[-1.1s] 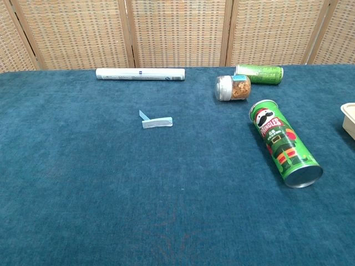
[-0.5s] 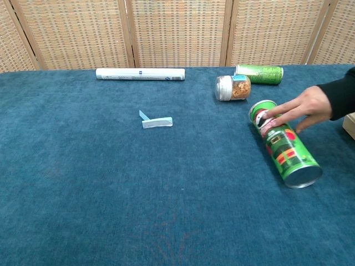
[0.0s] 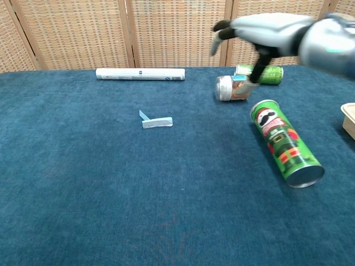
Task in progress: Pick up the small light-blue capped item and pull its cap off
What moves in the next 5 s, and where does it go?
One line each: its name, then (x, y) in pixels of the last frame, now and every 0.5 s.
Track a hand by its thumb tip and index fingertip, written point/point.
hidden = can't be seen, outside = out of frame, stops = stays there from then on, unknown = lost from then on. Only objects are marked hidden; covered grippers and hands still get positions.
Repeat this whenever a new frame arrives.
light-blue flat item: (158, 122) (158, 122) (158, 122) (156, 121) (152, 116) (142, 114) (142, 111) (142, 111) (144, 111) (146, 108) (151, 106)
thin light-blue cap strip: (144, 116) (144, 116) (144, 116) (143, 115) (139, 111) (125, 109) (123, 106) (125, 108) (126, 108) (126, 105) (116, 104)
right robot hand: (236, 93)/(212, 54) (189, 114)/(179, 96) (169, 127)/(163, 114) (162, 122)/(159, 114) (158, 115)/(157, 110) (150, 110)/(147, 106) (150, 105)/(148, 101) (152, 106)/(149, 103) (153, 106)/(150, 102) (155, 103)/(152, 99) (160, 102)/(157, 98)
left robot hand: outside outside outside outside outside (11, 95)/(32, 47) (78, 106)/(92, 76) (110, 104)/(115, 88) (120, 105)/(122, 95) (125, 106)/(124, 98) (123, 105)/(119, 100)

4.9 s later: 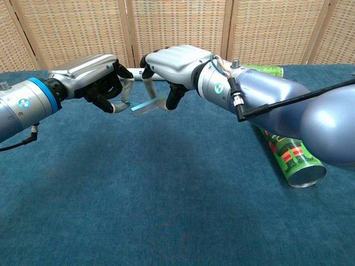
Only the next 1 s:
light-blue flat item: (147, 106) (165, 105) (179, 124)
thin light-blue cap strip: (120, 104) (99, 103) (45, 129)
right robot hand: (157, 102)/(154, 98) (172, 100)/(169, 96) (183, 115)/(174, 100)
left robot hand: (129, 105)/(125, 100) (98, 105)/(94, 101) (39, 109)/(48, 86)

